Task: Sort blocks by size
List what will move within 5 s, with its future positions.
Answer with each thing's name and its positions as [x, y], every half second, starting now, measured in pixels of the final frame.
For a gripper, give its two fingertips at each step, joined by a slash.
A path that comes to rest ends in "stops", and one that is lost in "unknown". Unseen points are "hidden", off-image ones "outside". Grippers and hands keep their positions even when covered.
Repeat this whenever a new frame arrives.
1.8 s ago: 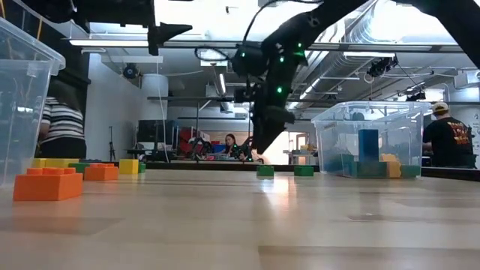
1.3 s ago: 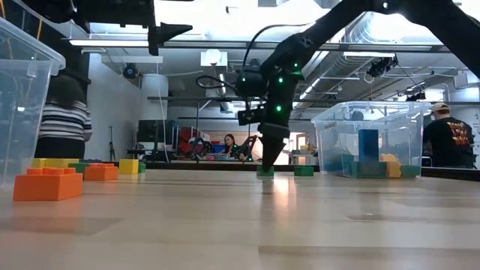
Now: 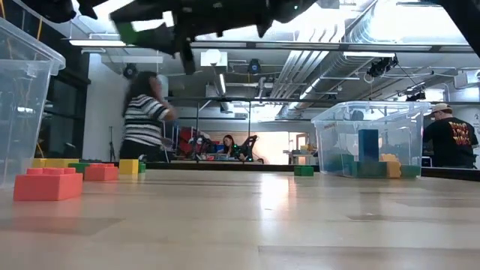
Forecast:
small green block: [126, 32] [27, 3] hidden hidden hidden hidden hidden hidden hidden hidden hidden
red-orange block: [48, 184] [48, 184] [48, 184] [48, 184] [48, 184] [48, 184] [48, 184] [48, 184] [60, 184] [27, 178] [0, 177]
robot's right gripper: [116, 22]/[124, 39] outside outside [121, 32]/[136, 54] [206, 70]/[222, 111] [33, 66]/[96, 97] [3, 160]/[67, 163] outside/[61, 164] [17, 188]/[63, 181] [75, 110]/[76, 110] [66, 79]/[70, 82]

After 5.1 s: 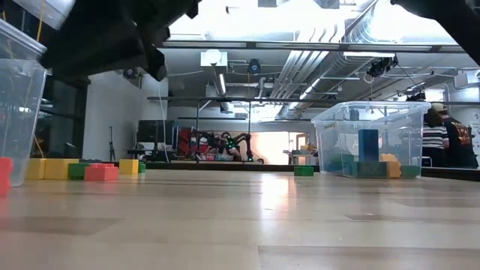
red-orange block: [0, 177] [0, 177] [8, 166] [17, 155] hidden hidden hidden hidden hidden hidden hidden
robot's right gripper: [49, 70]/[58, 78] outside/[26, 150] outside/[11, 183] [4, 164]/[27, 165] outside outside outside outside outside outside outside

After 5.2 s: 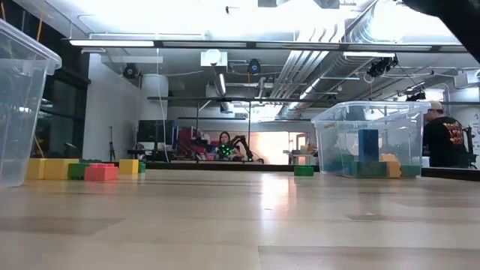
small green block: [139, 167] [139, 167] [139, 167] [139, 167] [139, 167] [139, 167] [139, 167] [139, 167] [125, 115] [112, 63] [103, 32]
robot's left gripper: outside outside outside [177, 14]/[177, 14] [149, 139]/[152, 138] [173, 114]/[187, 106] [133, 141]/[152, 137] [129, 160]/[148, 159] [127, 175]/[147, 174] [160, 124]/[166, 121] outside
robot's right gripper: outside outside [138, 41]/[159, 55] [287, 125]/[288, 132] [335, 121]/[331, 133] [295, 80]/[292, 84] [271, 26]/[281, 40] [260, 16]/[271, 30] [258, 20]/[269, 33] [259, 21]/[269, 34] [262, 27]/[271, 38]

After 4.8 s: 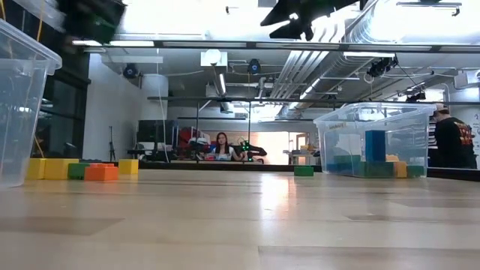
yellow block: [35, 169] [35, 169] [35, 169] [35, 169] [35, 169] [35, 169] [35, 169] [35, 169] [35, 169] [75, 153] [70, 49]
yellow block: [61, 169] [61, 169] [61, 169] [61, 169] [61, 169] [61, 169] [61, 169] [61, 169] [61, 169] [75, 169] [79, 169]
small green block: [83, 171] [83, 171] [83, 171] [83, 171] [83, 171] [83, 171] [83, 171] [83, 171] [83, 171] [96, 171] [100, 171]
red-orange block: [101, 173] [101, 173] [101, 173] [101, 173] [101, 173] [101, 173] [101, 173] [101, 173] [101, 173] [116, 173] [119, 173]
robot's left gripper: [112, 45]/[117, 34] outside outside [88, 100]/[82, 91] [58, 134]/[39, 124] [50, 157]/[28, 148] [54, 163]/[32, 154] [52, 168]/[27, 161] [42, 177]/[17, 171] [74, 158]/[68, 157] [106, 75]/[110, 67]
robot's right gripper: [260, 24]/[270, 36] [263, 30]/[273, 40] [264, 32]/[273, 43] [266, 38]/[276, 50] [267, 40]/[277, 52] [268, 43]/[278, 54] [268, 43]/[278, 54] [268, 43]/[278, 54] [268, 43]/[278, 54] [268, 44]/[278, 55] [270, 48]/[280, 58]

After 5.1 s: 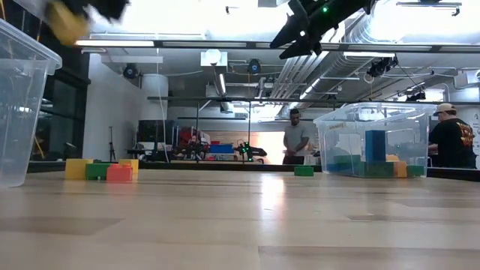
yellow block: [129, 167] [129, 167] [129, 167] [129, 167] [129, 167] [129, 167] [128, 160] [112, 28] hidden hidden hidden
robot's left gripper: [78, 40]/[82, 29] outside [106, 63]/[132, 41] [122, 132]/[146, 133] [118, 159]/[145, 159] [112, 170]/[138, 173] [125, 165]/[133, 165] [124, 44]/[127, 35] outside [7, 28]/outside [132, 35]/[142, 9]
robot's right gripper: [270, 47]/[279, 57] [270, 48]/[279, 57] [270, 47]/[280, 57] [271, 49]/[281, 58] [273, 52]/[283, 60] [273, 53]/[283, 61] [273, 53]/[283, 61] [271, 61]/[281, 68] [256, 47]/[265, 58] [254, 72]/[260, 84] [288, 148]/[296, 149]

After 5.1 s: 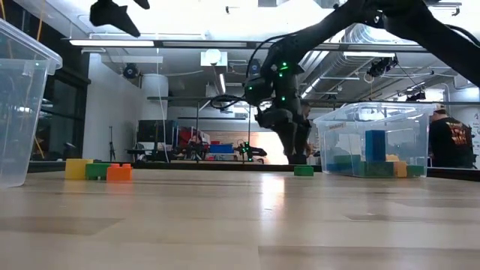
small green block: [304, 171] [304, 171] [304, 171] [304, 171] [303, 171] [298, 168] [230, 111] [131, 49] [37, 8] hidden hidden
robot's left gripper: [138, 36]/[148, 11] [144, 45]/[151, 22] [145, 45]/[151, 23] [145, 45]/[150, 23] [146, 45]/[149, 23] [147, 44]/[151, 24] outside outside outside outside outside
robot's right gripper: [290, 155]/[300, 155] [297, 159]/[310, 156] [291, 160]/[308, 159] [302, 171]/[319, 168] [291, 177]/[309, 175] [297, 177]/[306, 176] [229, 115]/[236, 121] [93, 1]/[103, 22] outside outside outside

